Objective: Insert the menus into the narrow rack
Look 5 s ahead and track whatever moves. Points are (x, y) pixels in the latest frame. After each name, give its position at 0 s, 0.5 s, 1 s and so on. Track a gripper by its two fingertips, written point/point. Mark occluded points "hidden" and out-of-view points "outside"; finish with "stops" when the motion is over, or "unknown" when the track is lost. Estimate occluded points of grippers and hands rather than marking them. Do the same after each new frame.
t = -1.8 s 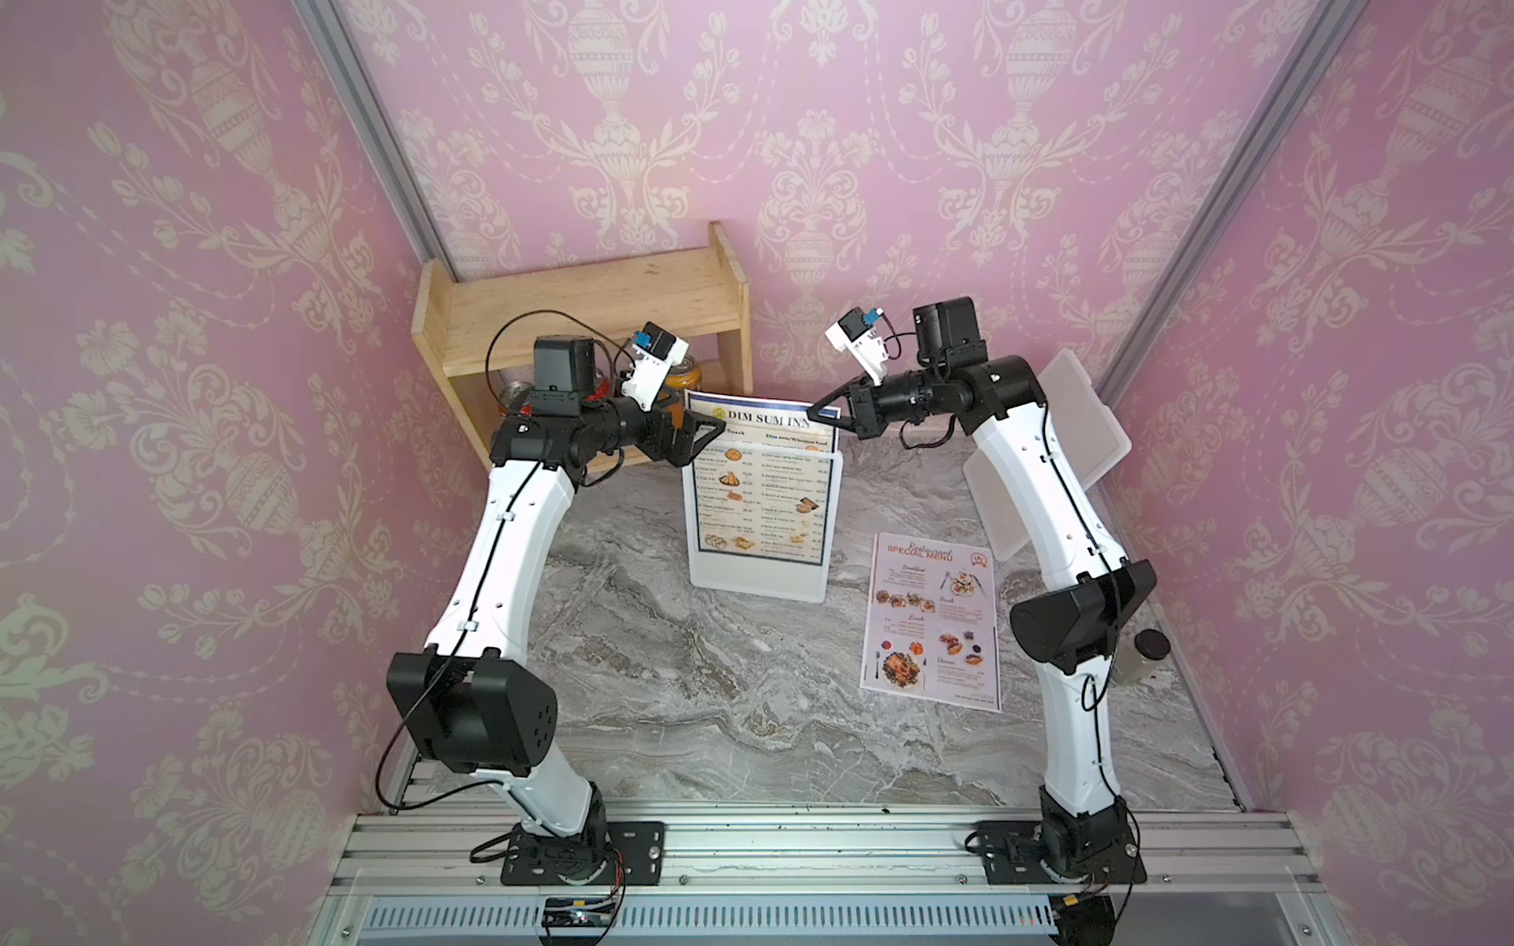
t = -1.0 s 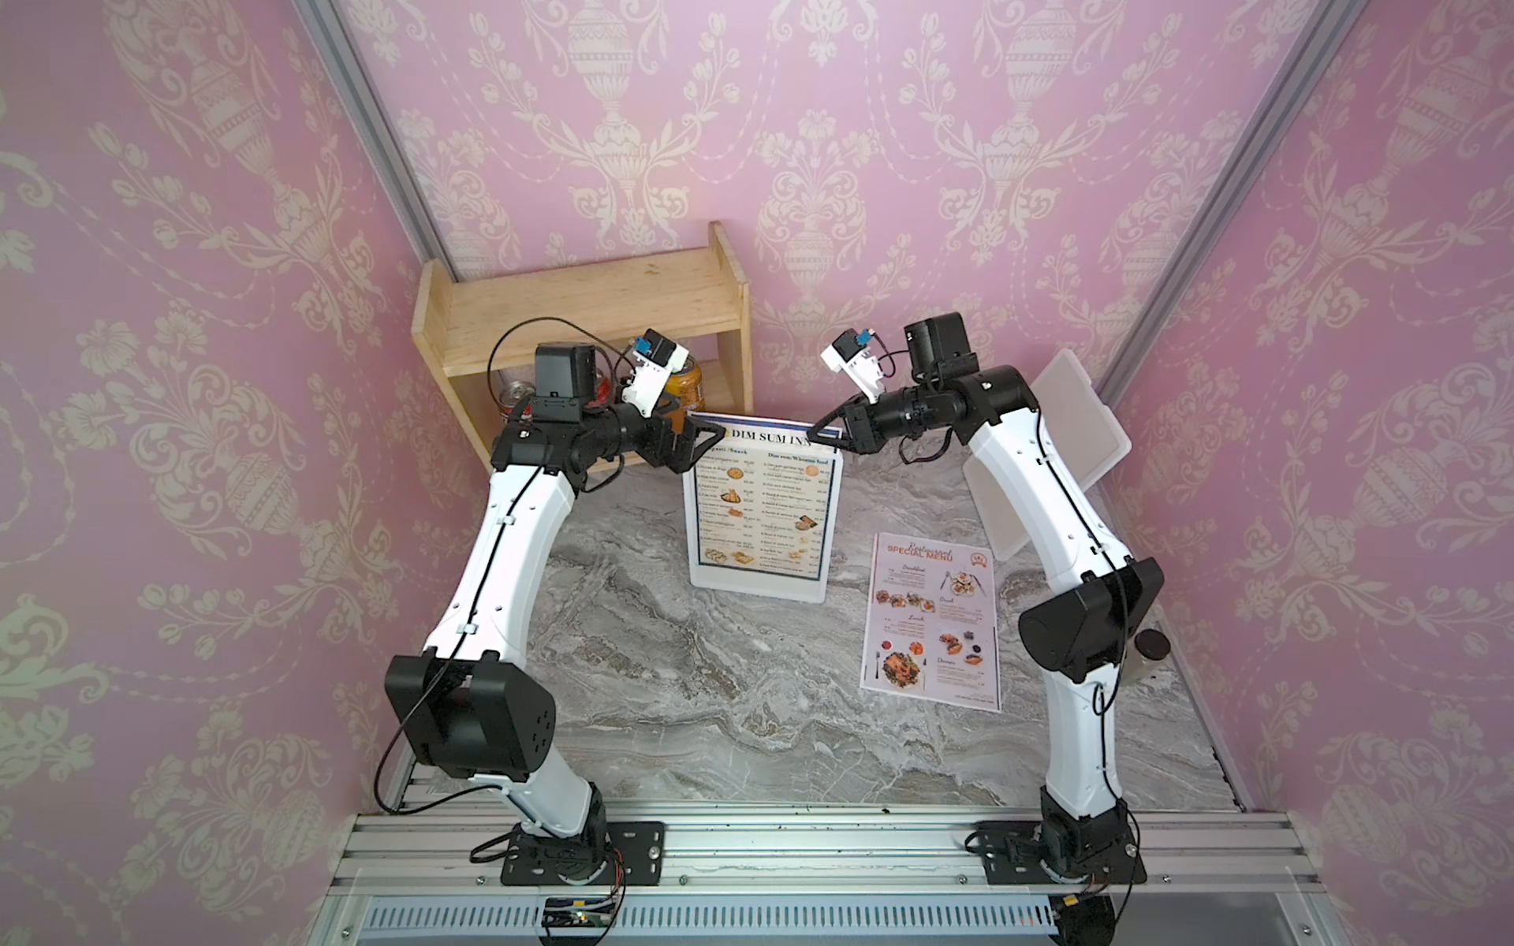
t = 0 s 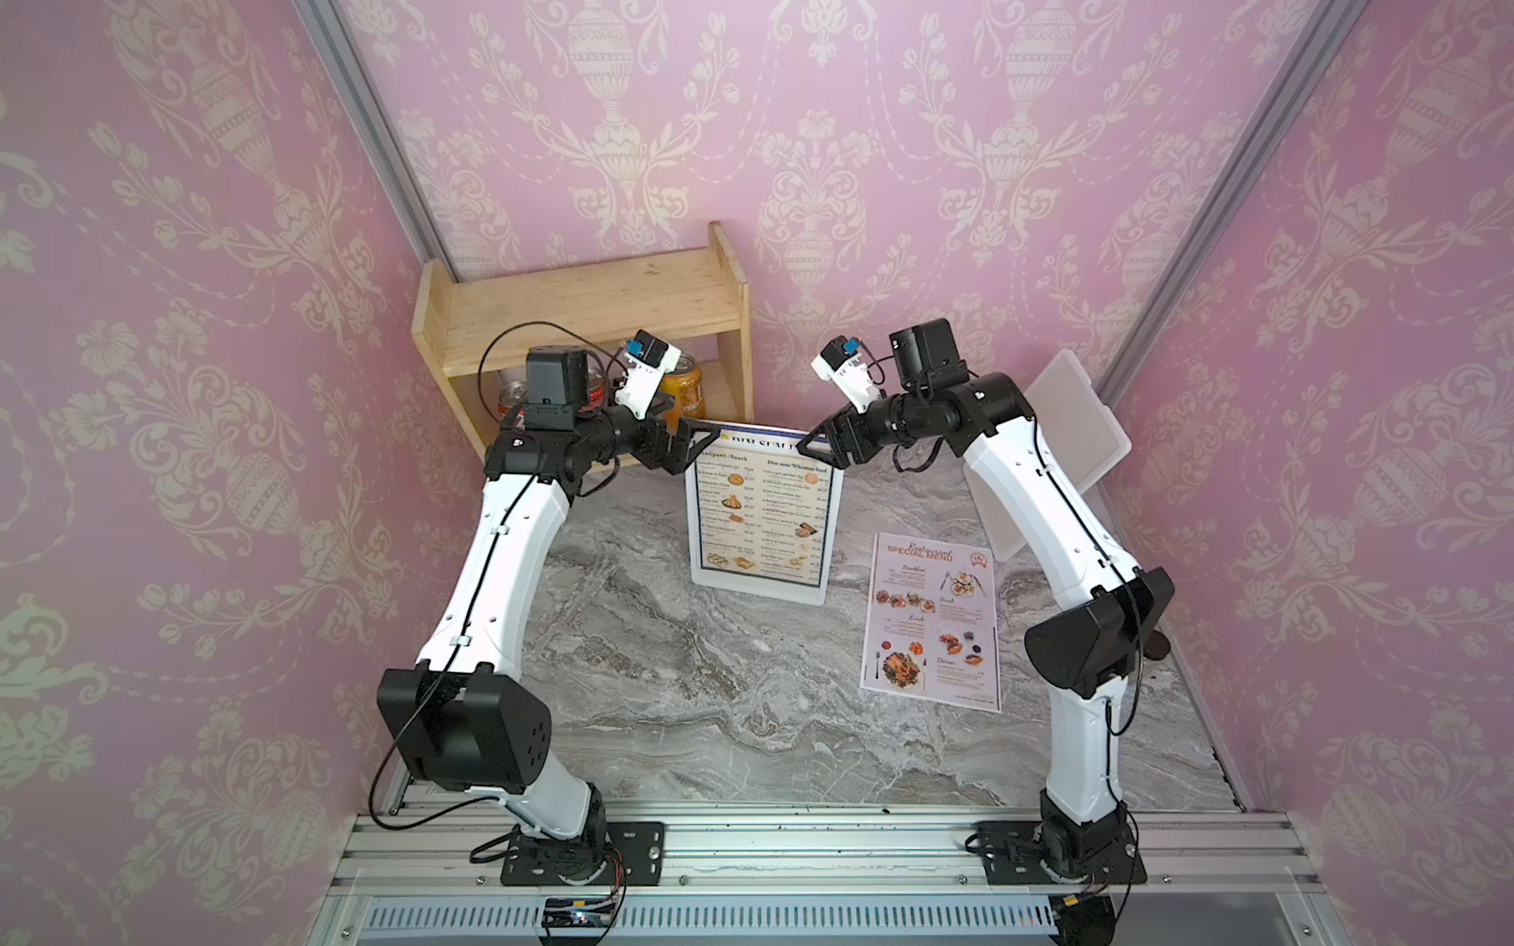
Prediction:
Dim Sum Inn menu sheet: (764, 506) (764, 506) (764, 506) (764, 516) (762, 518) (762, 518) (762, 518) (762, 518) (728, 514) (691, 510) (684, 508)
white-framed menu holder: (762, 518) (762, 518) (762, 518) (762, 518) (762, 518) (762, 518) (762, 518) (762, 518) (728, 517) (691, 513) (684, 511)
robot's left gripper: (673, 401)/(717, 431) (671, 401)/(716, 429) (671, 406)/(717, 434) (672, 412)/(717, 439) (672, 417)/(717, 444) (696, 444)/(741, 479) (712, 507)/(758, 543) (706, 507)/(754, 541) (706, 508)/(754, 541) (703, 509)/(752, 541) (712, 498)/(761, 533)
robot's right gripper: (800, 447)/(825, 428) (788, 390)/(845, 373) (786, 414)/(843, 401) (784, 429)/(840, 415) (786, 433)/(843, 418) (857, 433)/(918, 425) (843, 559)/(892, 552) (801, 545)/(842, 538) (759, 538)/(798, 529) (721, 535)/(760, 522) (862, 511)/(919, 508)

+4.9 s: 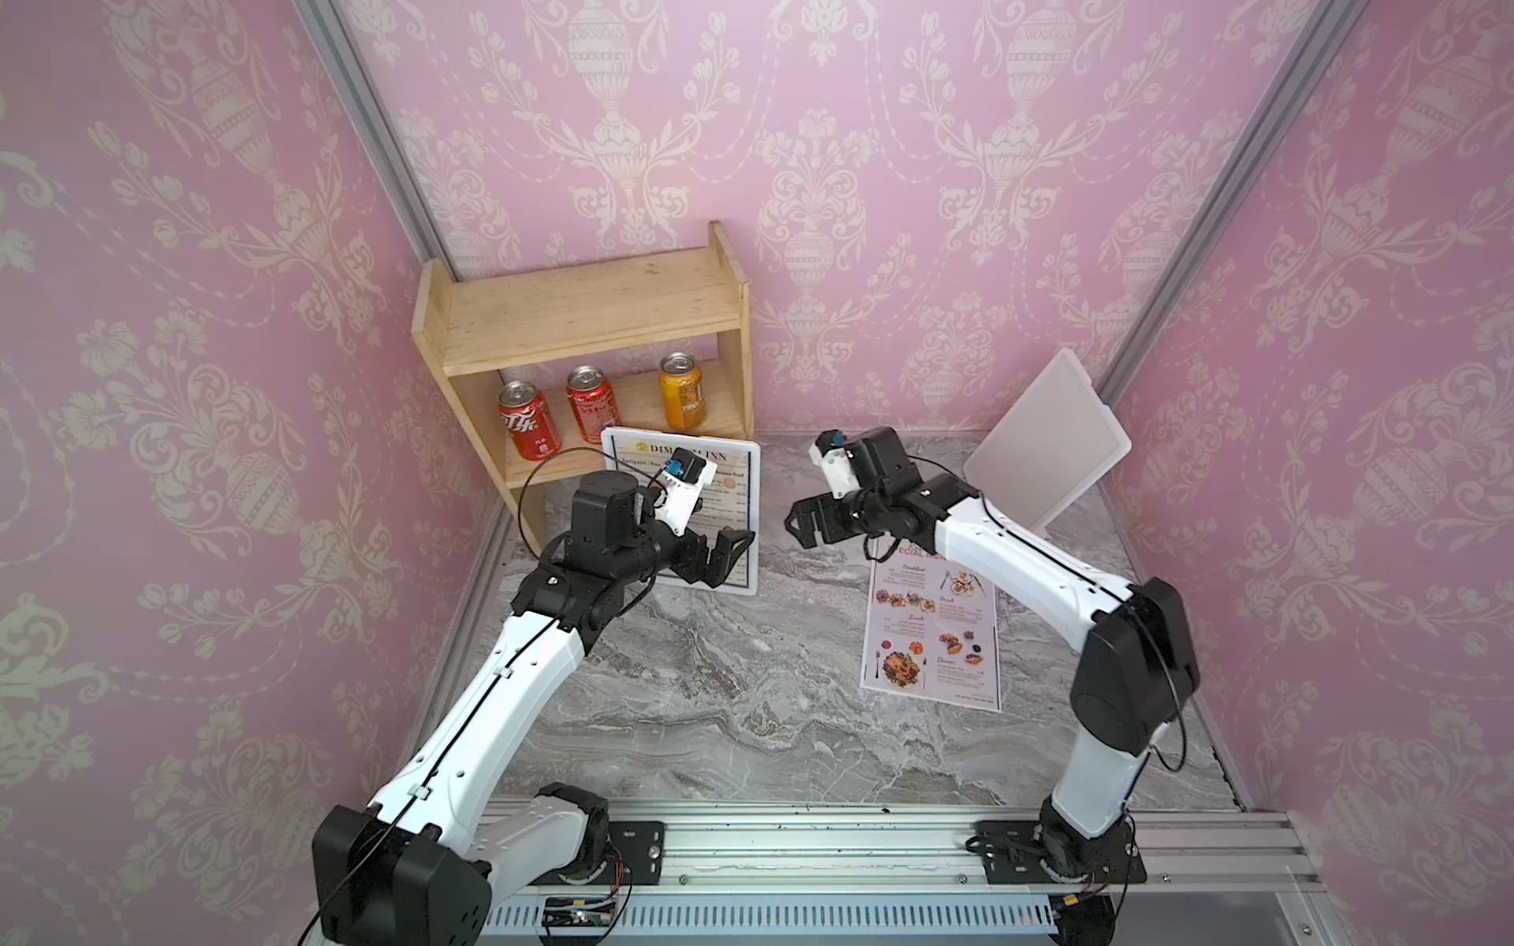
blank white menu holder: (1043, 454) (1043, 454) (1043, 454) (1039, 450) (1043, 447) (977, 445) (904, 468) (854, 537) (831, 540) (814, 551) (804, 551)
robot's left gripper: (704, 504)/(753, 537) (728, 492)/(774, 531) (733, 501)/(776, 539) (734, 503)/(777, 540) (735, 505)/(778, 541) (735, 475)/(780, 513) (754, 455)/(793, 501) (756, 439)/(776, 487) (750, 469)/(768, 512) (749, 473)/(765, 511) (734, 493)/(742, 509)
robot's right gripper: (788, 523)/(837, 509) (973, 532)/(1034, 553) (1015, 507)/(1070, 534) (1019, 484)/(1052, 499) (1025, 481)/(1033, 484) (971, 487)/(979, 488) (927, 535)/(934, 530) (902, 592)/(907, 585) (885, 587)/(889, 579) (872, 598)/(875, 590) (870, 585)/(873, 577)

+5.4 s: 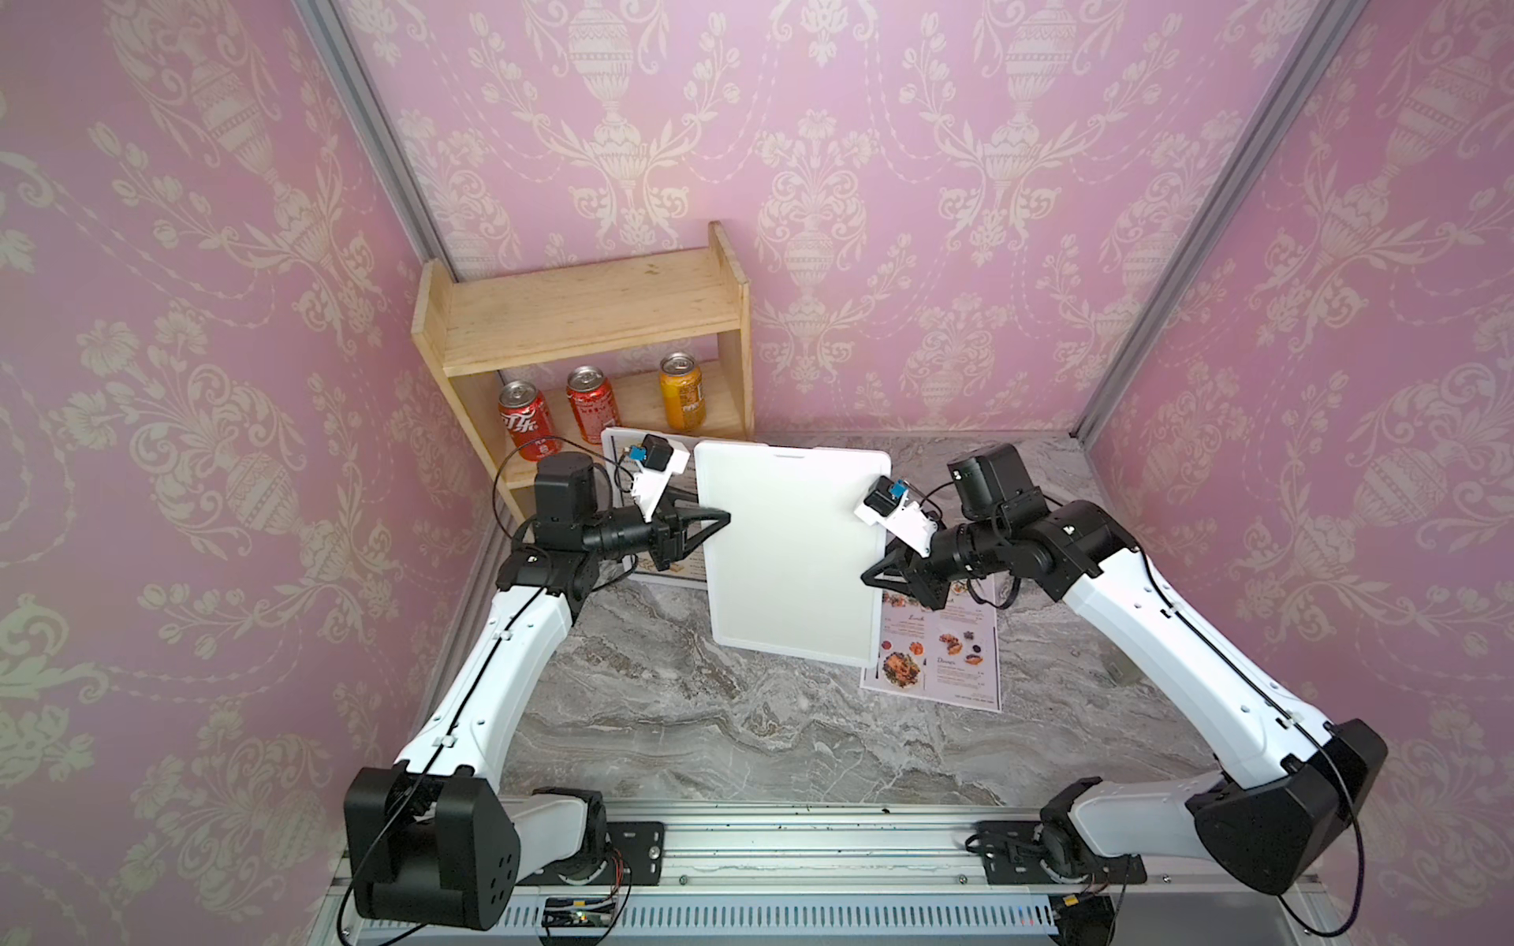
blank white menu holder: (792, 551) (776, 558) (769, 570) (771, 572) stops
robot's left gripper: (723, 507)/(732, 519) (706, 528)/(718, 539) (700, 545)/(714, 555) (705, 551)/(722, 563) (707, 549)/(737, 574) (702, 561)/(745, 600) (695, 571)/(741, 611) (659, 548)/(716, 586) (633, 540)/(698, 575) (654, 554)/(714, 592) (673, 558)/(730, 597)
robot's right gripper: (862, 577)/(865, 569) (844, 576)/(848, 567) (831, 579)/(836, 568) (832, 583)/(839, 572) (831, 582)/(841, 569) (827, 585)/(841, 567) (818, 594)/(850, 556) (871, 599)/(925, 570) (956, 595)/(1020, 603) (946, 612)/(1004, 627) (943, 613)/(995, 631)

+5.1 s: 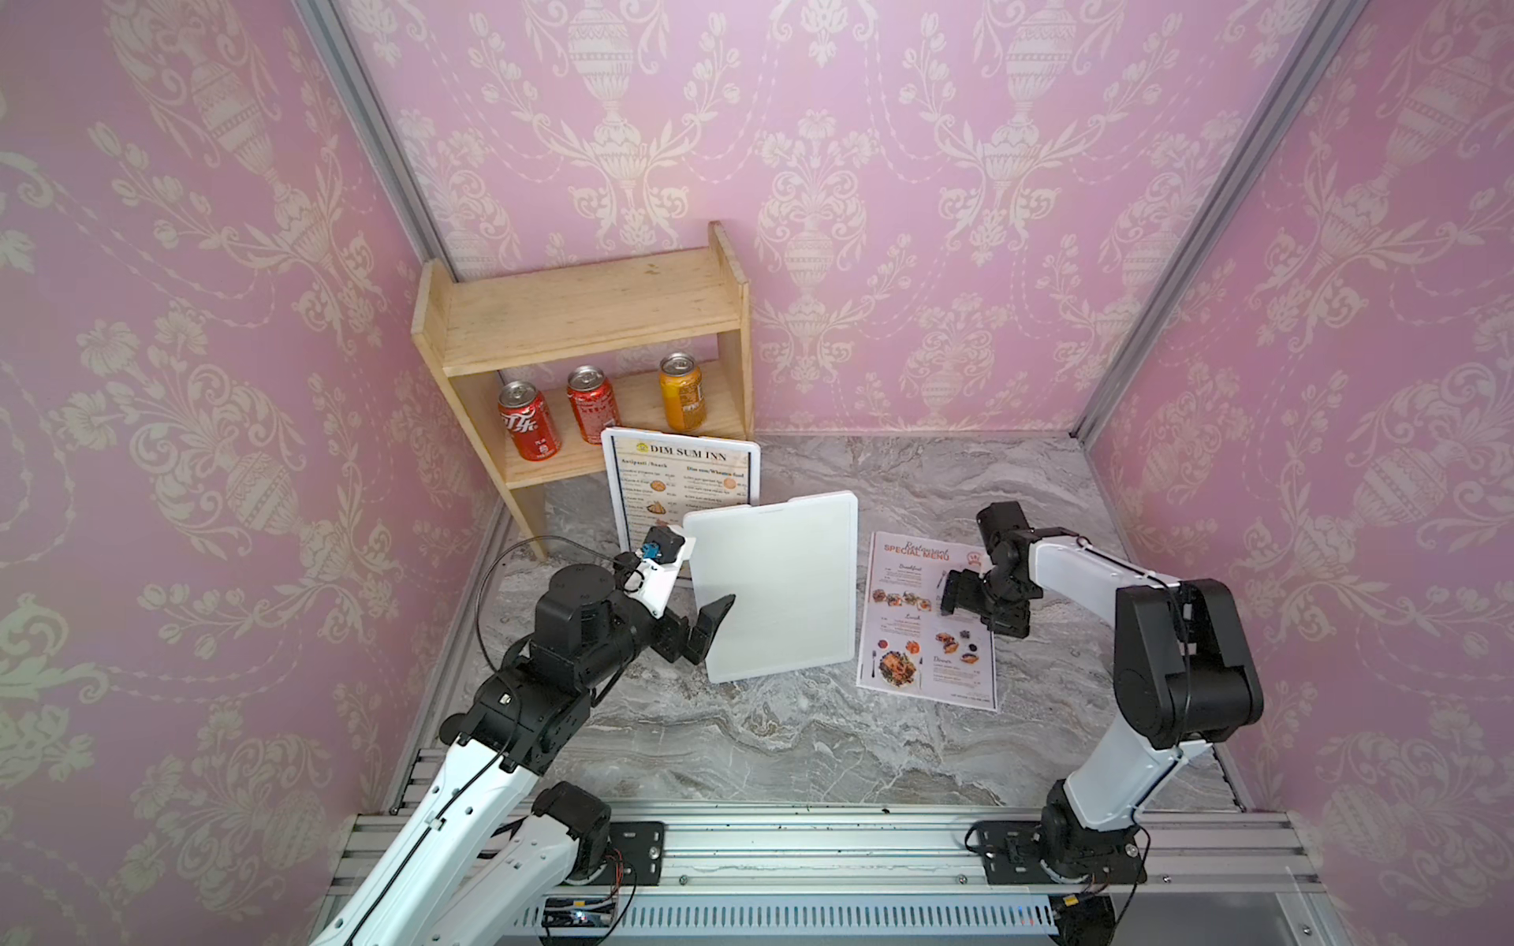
pink special menu sheet: (927, 620) (922, 618) (917, 619) (914, 620) (912, 620) (907, 623) (906, 624) (907, 626) (962, 554) (990, 466) (925, 444)
robot's left gripper: (677, 559)/(733, 599) (797, 588)/(838, 649) (901, 648)/(940, 712) (908, 653)/(948, 708) (901, 648)/(941, 698) (906, 643)/(947, 692) (909, 643)/(950, 691) (908, 639)/(949, 688) (929, 553)/(977, 613) (844, 511)/(897, 565) (828, 485)/(861, 548)
robot's right gripper: (944, 612)/(992, 630) (947, 613)/(984, 627) (946, 617)/(979, 632) (946, 622)/(978, 640) (949, 631)/(976, 648) (952, 642)/(969, 653) (959, 650)/(962, 652) (959, 655)/(960, 656) (994, 569)/(995, 570) (995, 449)/(996, 449) (949, 406)/(950, 405)

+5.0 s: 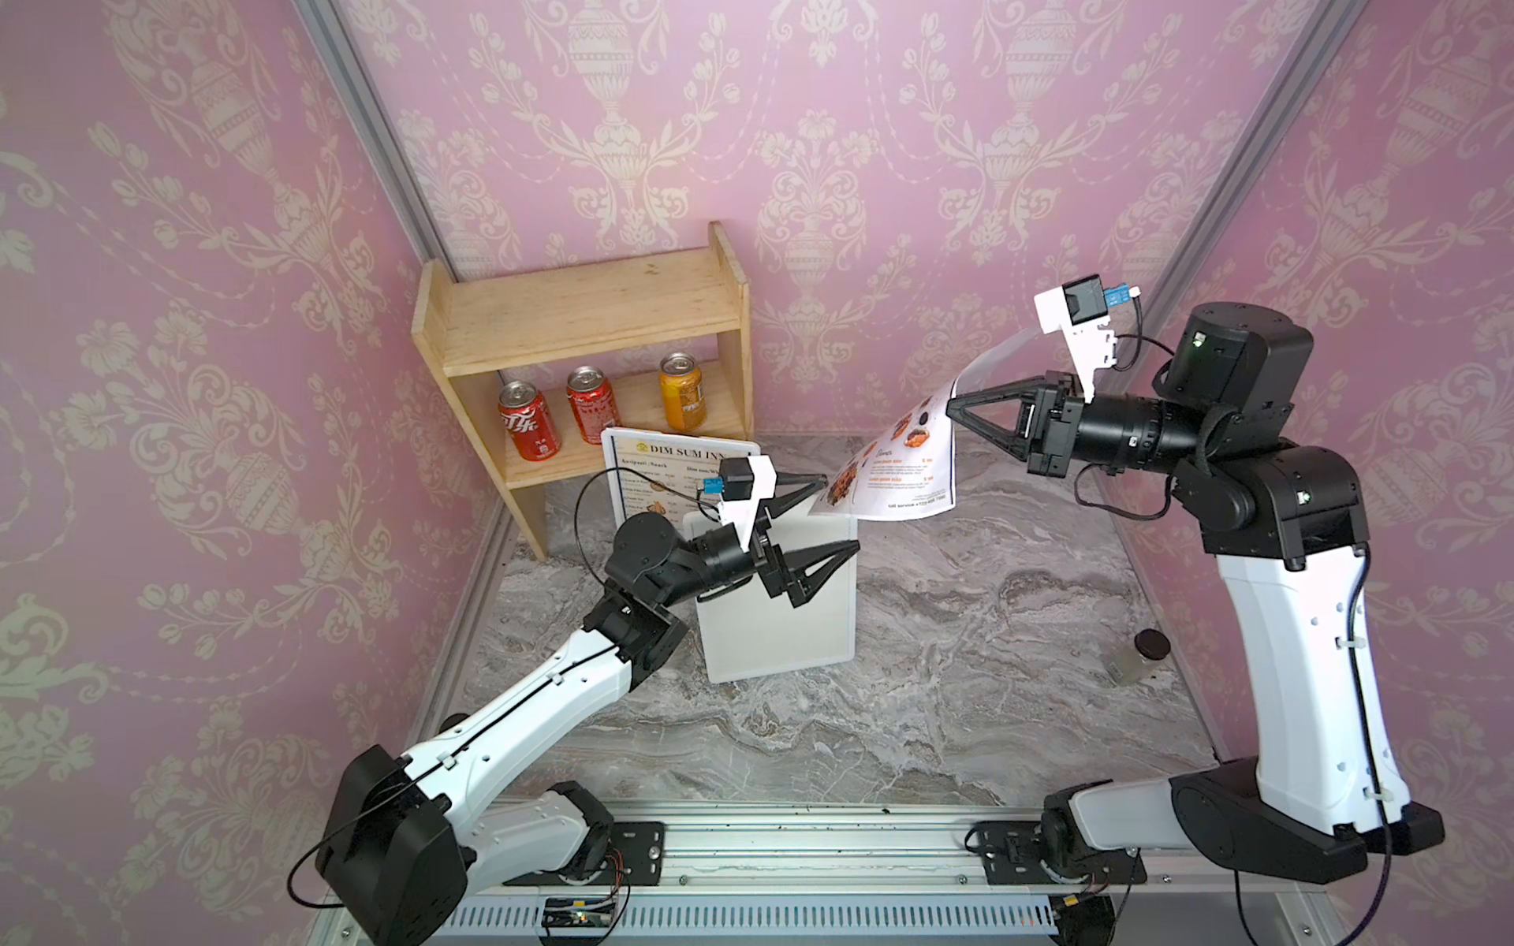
pink special menu sheet: (920, 442) (894, 461) (894, 471) (900, 473) (900, 476) (886, 459) (867, 467) (843, 448) (828, 421) (803, 375) (793, 383)
robot's left gripper: (828, 481)/(859, 543) (806, 450)/(818, 498) (825, 476)/(813, 496) (821, 489)/(808, 494) (846, 497)/(836, 493) (841, 486)/(835, 481) (829, 477)/(823, 475) (815, 470)/(812, 470) (798, 440)/(797, 441) (780, 391)/(780, 391) (765, 412)/(765, 413)
robot's right gripper: (947, 406)/(947, 405) (934, 425)/(934, 424) (940, 444)/(940, 442) (944, 432)/(944, 431) (946, 458)/(946, 457) (941, 489)/(941, 488) (945, 492)/(945, 491) (930, 481)/(931, 480) (916, 473)/(919, 469) (879, 460)/(891, 441) (848, 440)/(860, 417)

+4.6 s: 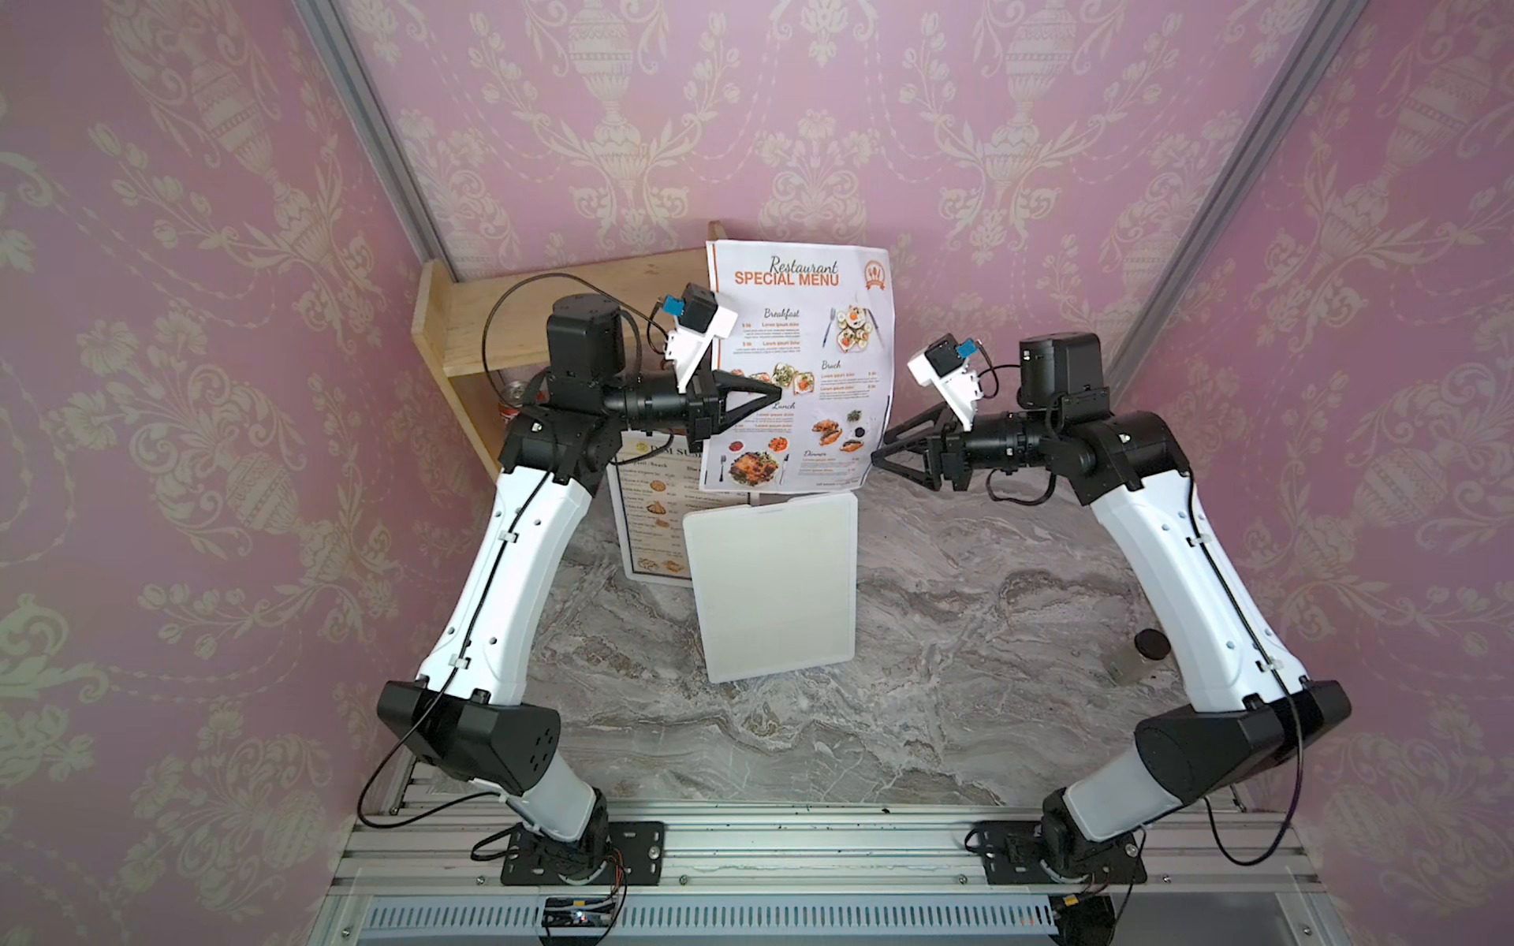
pink special menu sheet: (800, 369) (792, 385) (792, 350) (767, 345) (751, 354) (750, 361) (737, 371) (725, 369) (719, 366) (712, 378) (700, 381)
robot's left gripper: (778, 392)/(778, 392) (764, 409)/(764, 409) (762, 375)/(763, 376) (735, 363)/(735, 364) (727, 381)/(728, 381) (718, 376)/(718, 377) (701, 368)/(711, 380) (673, 386)/(694, 409) (674, 401)/(674, 401) stops
robot's right gripper: (872, 458)/(884, 439) (848, 438)/(860, 414) (843, 432)/(858, 401) (824, 428)/(834, 390) (810, 418)/(813, 393) (803, 426)/(803, 419) (784, 438)/(784, 437) (777, 438)/(777, 437) (774, 432)/(774, 431) (769, 438)/(769, 437) (757, 442)/(757, 441)

